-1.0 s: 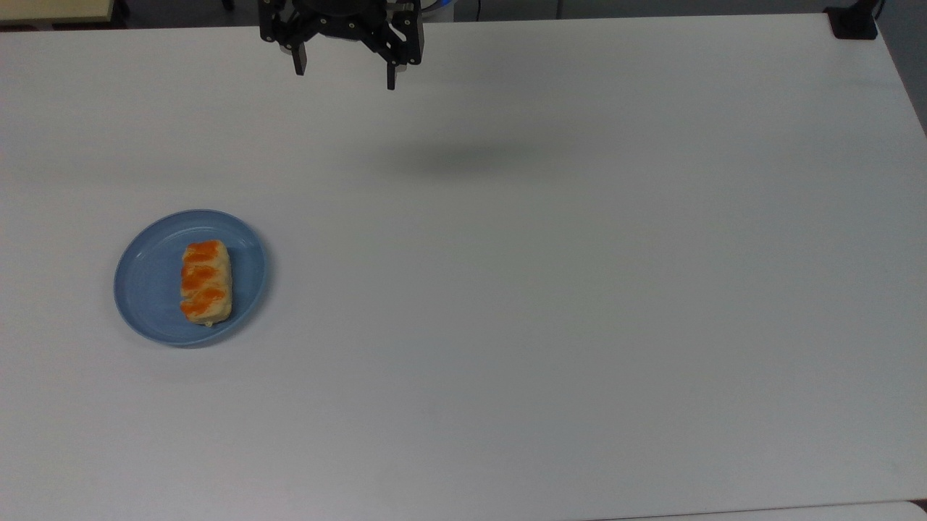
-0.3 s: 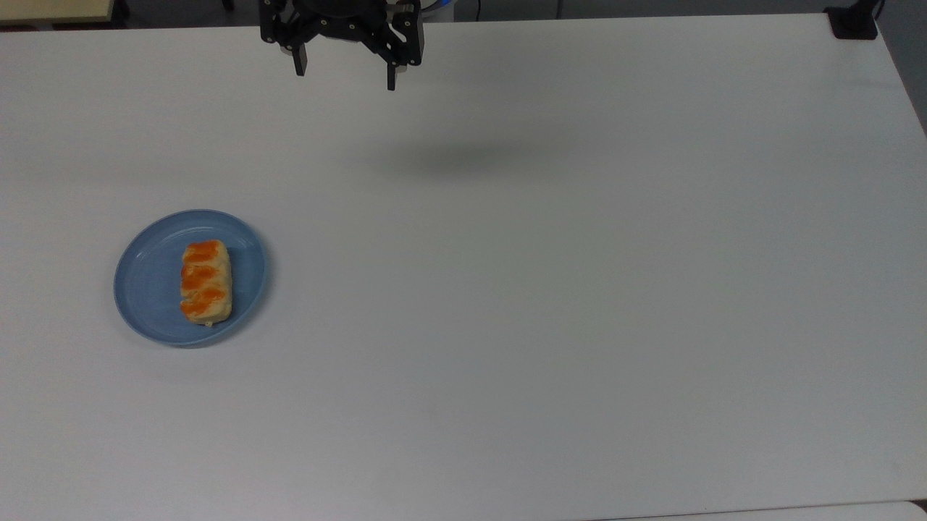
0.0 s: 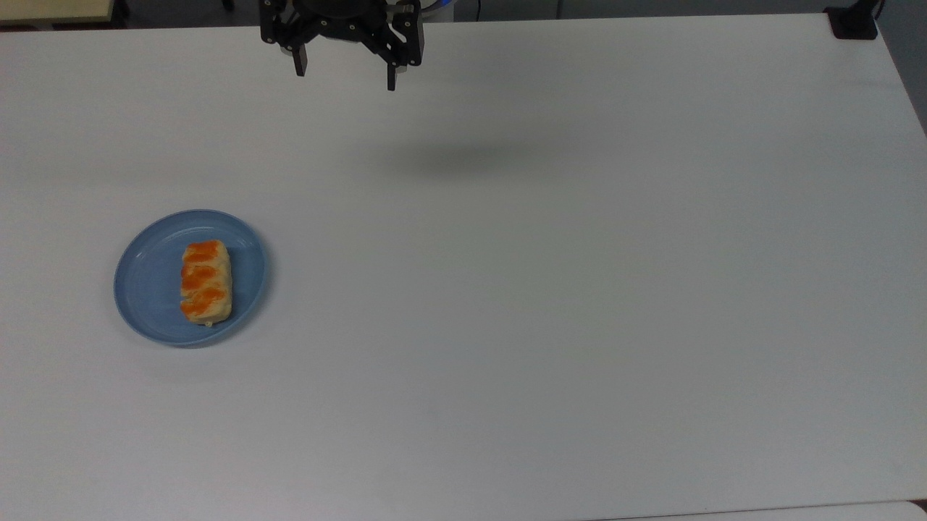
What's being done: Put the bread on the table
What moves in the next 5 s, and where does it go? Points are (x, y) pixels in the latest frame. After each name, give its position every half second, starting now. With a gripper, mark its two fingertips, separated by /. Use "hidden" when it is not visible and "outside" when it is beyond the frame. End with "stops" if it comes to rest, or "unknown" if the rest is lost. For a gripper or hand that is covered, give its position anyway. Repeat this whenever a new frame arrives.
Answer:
golden bread roll: (206, 282) (206, 282) (206, 282) (206, 282) (206, 282) (200, 286) (219, 283) (323, 282) (403, 285) (417, 285) (417, 285)
gripper: (305, 70)/(387, 82) (243, 95)/(325, 103) (176, 195)/(247, 201) (165, 243)/(233, 248) (163, 265)/(231, 270) (178, 281)/(219, 285) (190, 279)/(220, 282) (302, 279)/(333, 278) (398, 283)/(433, 281) (377, 275)/(444, 272) (351, 142)/(431, 144)

